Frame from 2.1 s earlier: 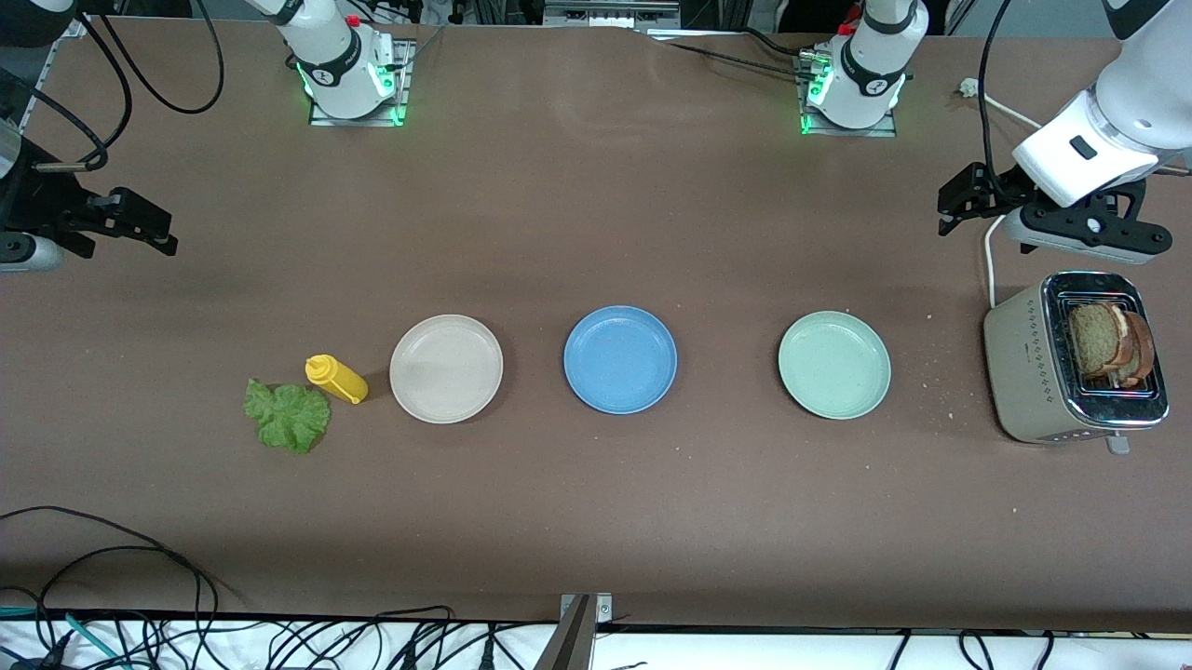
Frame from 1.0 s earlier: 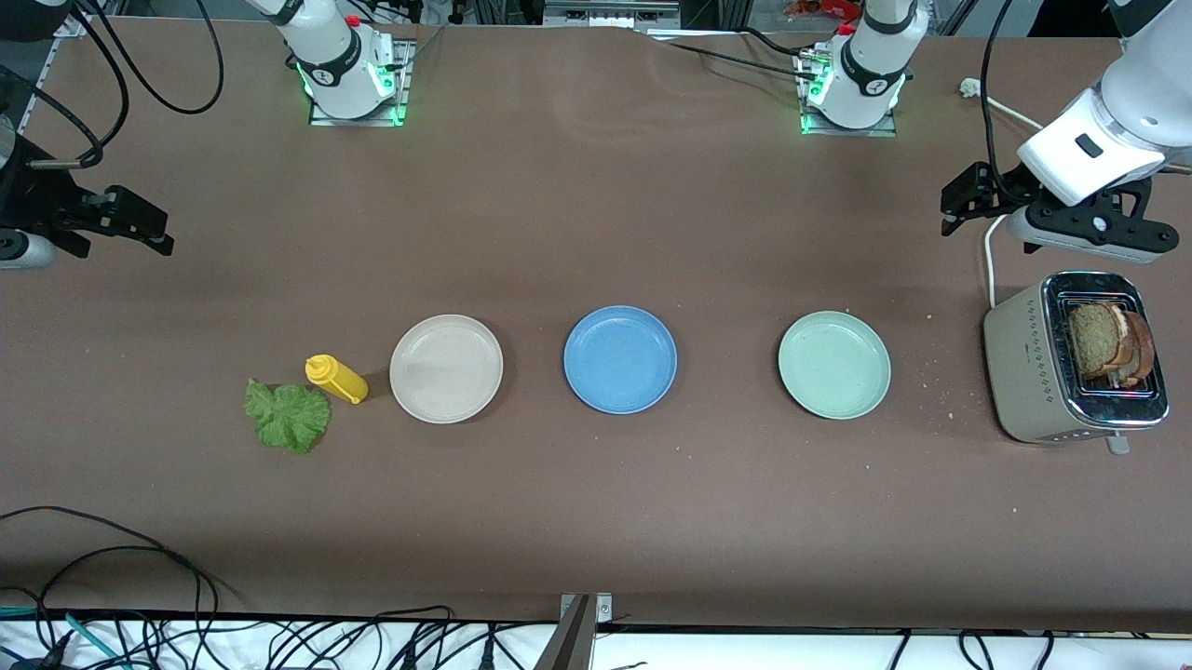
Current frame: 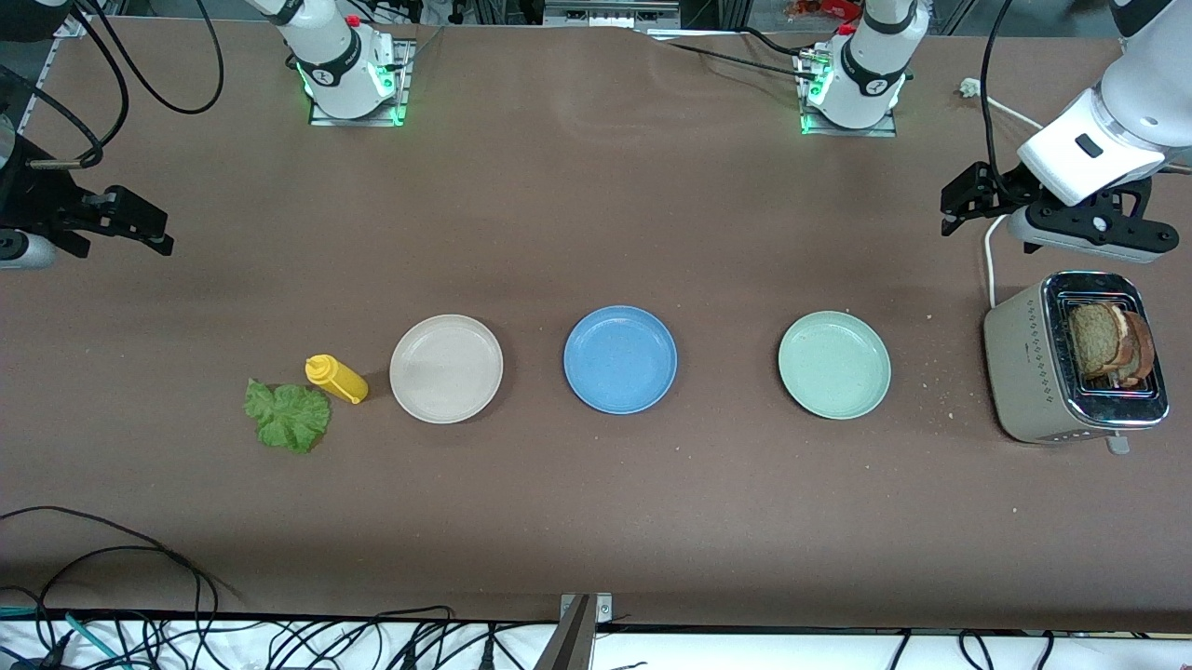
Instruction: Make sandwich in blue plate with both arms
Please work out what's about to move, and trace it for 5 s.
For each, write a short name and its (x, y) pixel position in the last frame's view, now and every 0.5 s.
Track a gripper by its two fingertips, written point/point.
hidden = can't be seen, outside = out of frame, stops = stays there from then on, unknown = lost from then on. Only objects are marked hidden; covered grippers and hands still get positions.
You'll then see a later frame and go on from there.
robot's left gripper: (947, 229)/(1023, 245) (947, 229)/(1023, 245) (947, 229)/(1023, 245) (947, 229)/(1023, 245) (947, 229)/(1023, 245) (947, 229)/(1023, 245) (947, 229)/(1023, 245) (947, 229)/(1023, 245) (948, 229)/(1024, 245) (1002, 265)/(1072, 271) (1059, 337)/(1121, 341)

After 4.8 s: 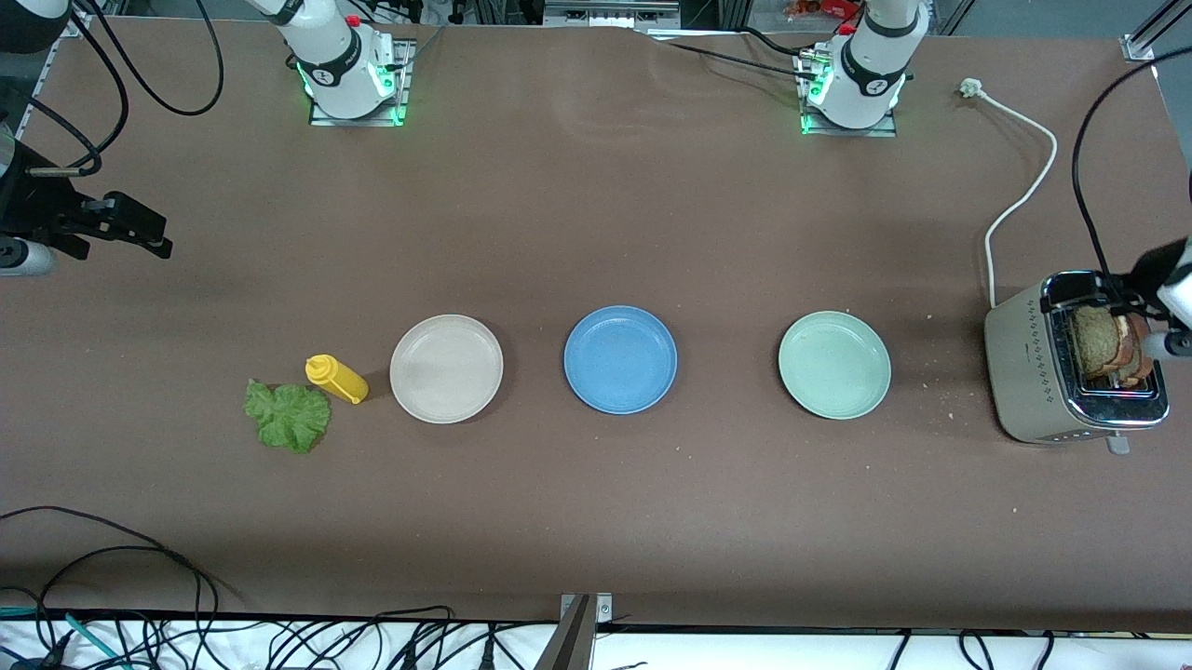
bread slice: (1097, 341) (1097, 341) (1097, 341) (1097, 341) (1090, 339) (1089, 337) (1085, 336) (1077, 333) (1068, 330) (919, 321) (715, 308)
robot's left gripper: (1045, 307)/(1110, 310) (1070, 359)/(1134, 363) (1070, 360)/(1132, 363) (1073, 356)/(1133, 357) (1080, 345)/(1138, 345) (1082, 333)/(1110, 332) (1088, 333)/(1096, 333) (1112, 327)/(1119, 327) (1100, 311)/(1108, 312) (945, 301)/(952, 304) (739, 296)/(743, 299)

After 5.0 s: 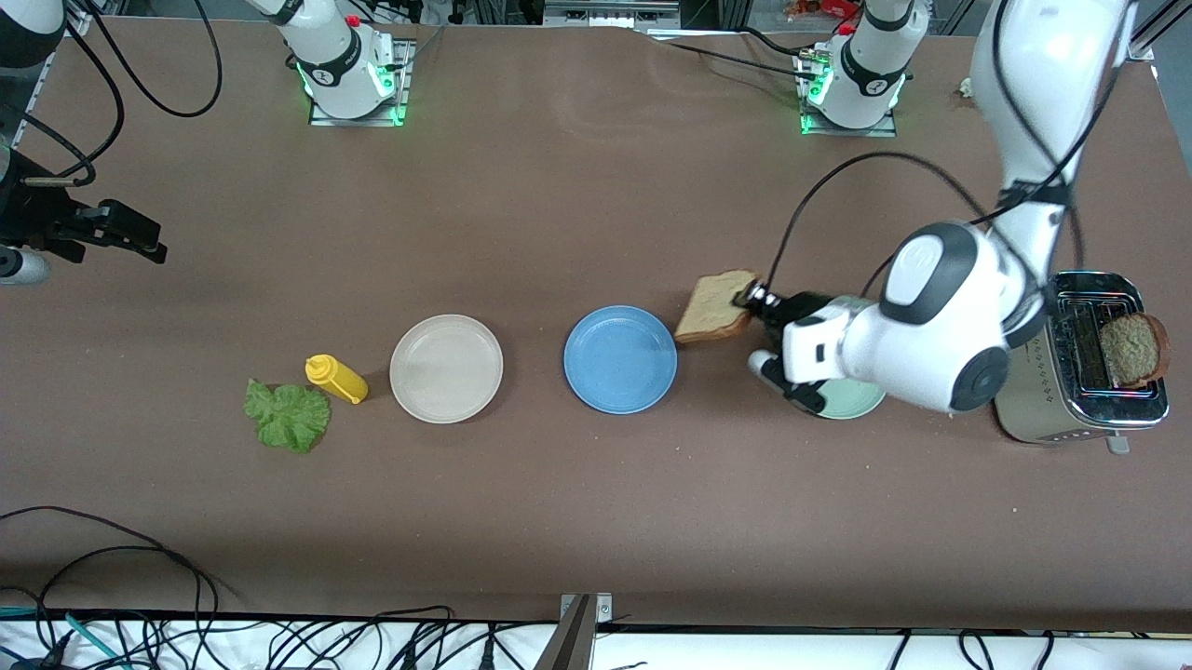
bread slice: (717, 307) (638, 347) (612, 348) (618, 353) stops
robot's left gripper: (743, 294)/(748, 297) (656, 343)/(659, 345) (625, 343)/(629, 345) (638, 345)/(655, 357) (684, 358)/(718, 388) (771, 351)/(818, 387) (877, 301)/(941, 336) (900, 262)/(972, 290) (933, 274)/(1003, 296) (928, 268)/(1000, 291) (940, 248)/(1014, 271)
robot's right gripper: (83, 255)/(159, 256) (82, 255)/(158, 256) (82, 255)/(158, 256) (83, 257)/(159, 258) (74, 258)/(152, 261) (93, 269)/(168, 271) (126, 297)/(196, 298) (175, 363)/(239, 363) (220, 405)/(276, 403) (247, 414)/(297, 412) (262, 424)/(310, 421)

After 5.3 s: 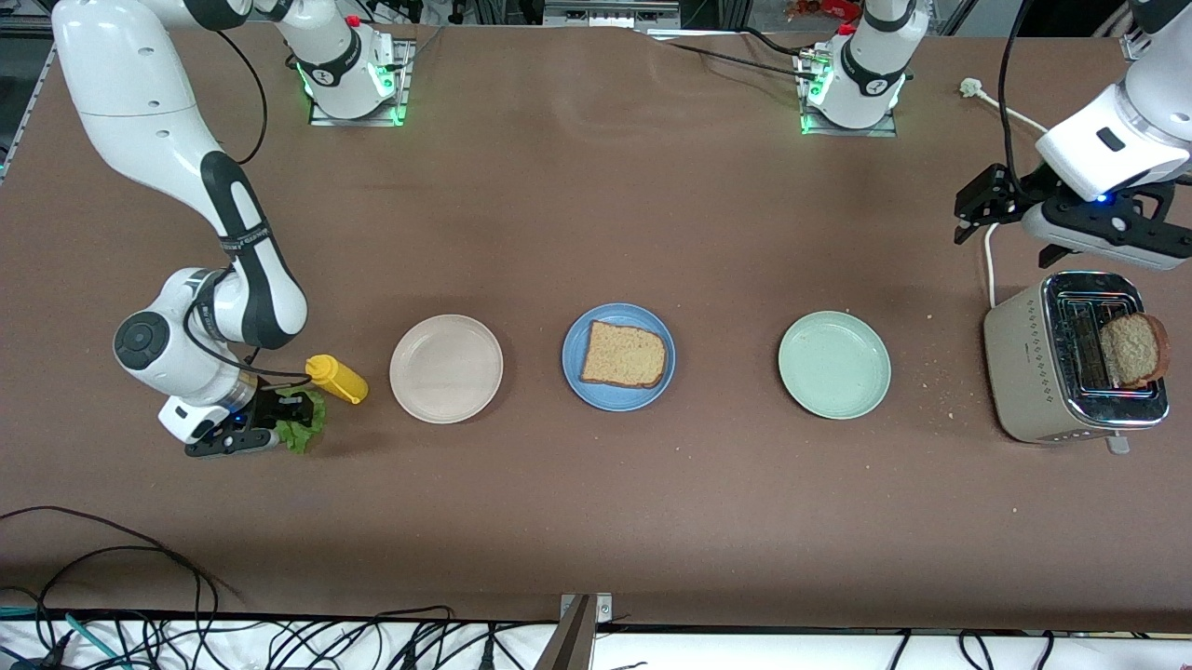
green lettuce leaf: (290, 417) (266, 393) (239, 359) (287, 333) (418, 336) (551, 341) (595, 351) (610, 361) (613, 365) stops
robot's right gripper: (270, 427)/(302, 422) (270, 408)/(276, 407) (232, 361)/(237, 360) (273, 338)/(277, 337) (415, 345)/(420, 345) (540, 345)/(544, 345) (608, 342)/(612, 343) (613, 354)/(617, 355) (617, 361)/(621, 361) (612, 367)/(625, 370) (587, 366)/(637, 378)

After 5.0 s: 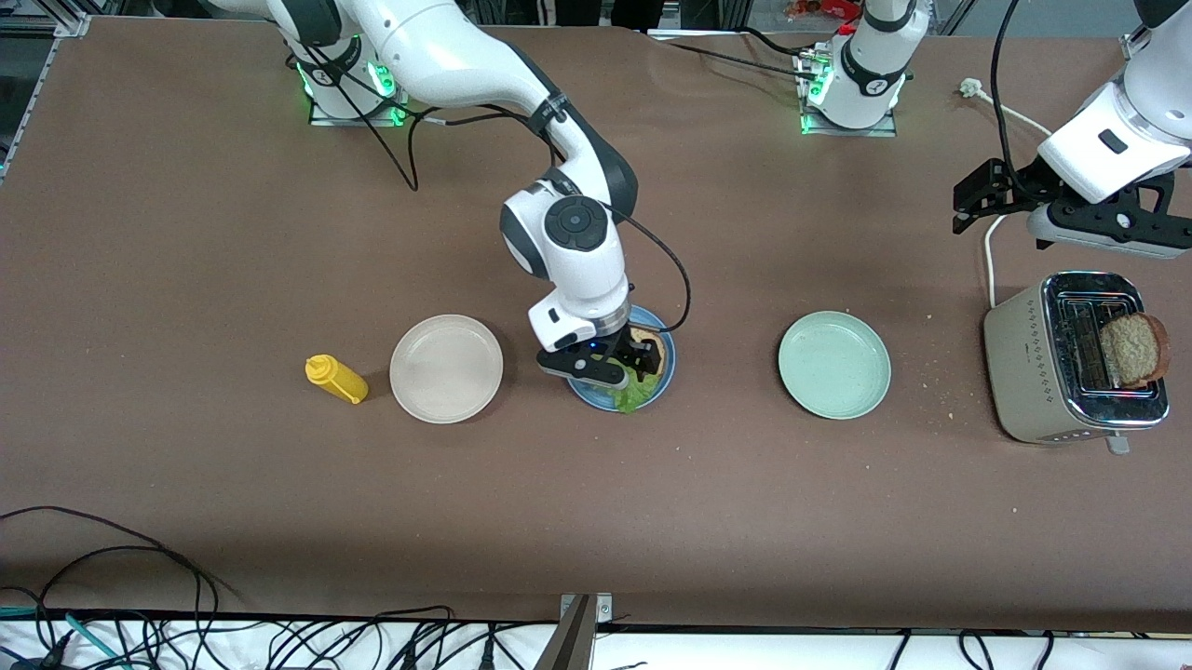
robot's right gripper: (588, 366)/(638, 378) (522, 359)/(579, 368) (396, 335)/(460, 336) (272, 329)/(336, 319) (183, 337)/(243, 313) (191, 353)/(239, 316) (227, 375)/(254, 330) (269, 393)/(283, 346) (295, 403)/(302, 353) (311, 411)/(316, 360) (327, 407)/(331, 358)

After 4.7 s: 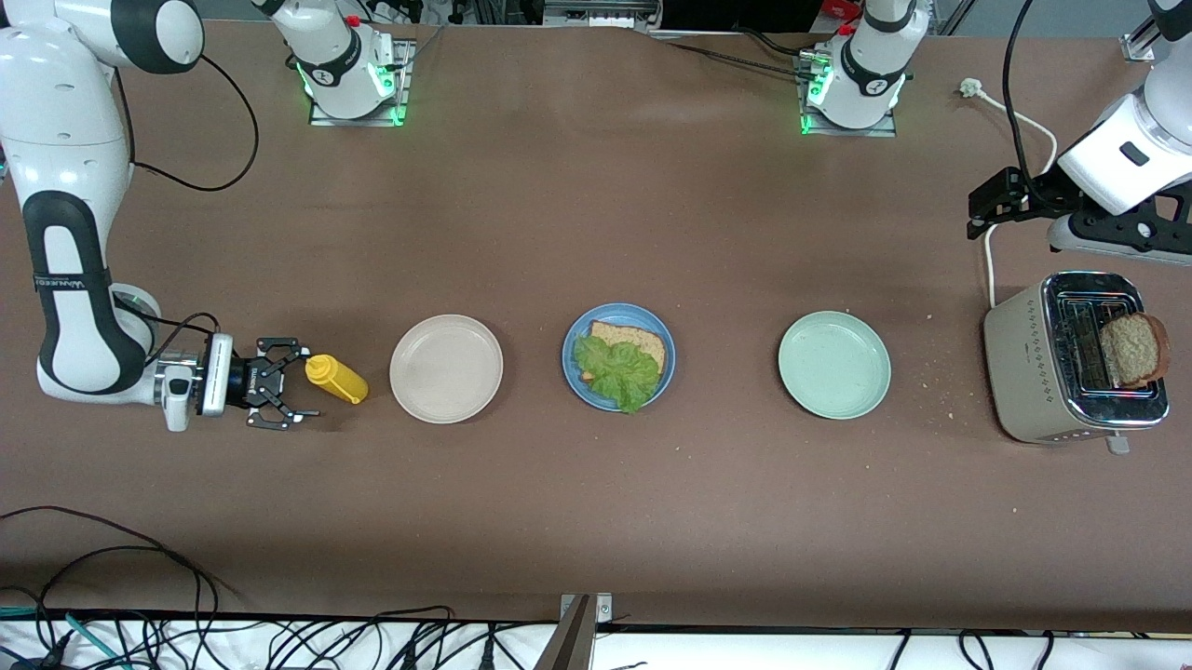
yellow mustard bottle: (337, 378) (337, 378) (337, 378) (339, 376) (345, 372) (360, 378) (351, 384) (355, 394) (388, 398) (452, 387) (518, 363)
robot's right gripper: (318, 411)/(323, 361) (331, 401)/(334, 352) (332, 397)/(335, 349) (345, 398)/(349, 350) (366, 391)/(368, 363) (380, 391)/(381, 379) (369, 391)/(369, 381) (356, 397)/(356, 388) (376, 399)/(377, 390) (418, 384)/(421, 375) (453, 354)/(456, 345)

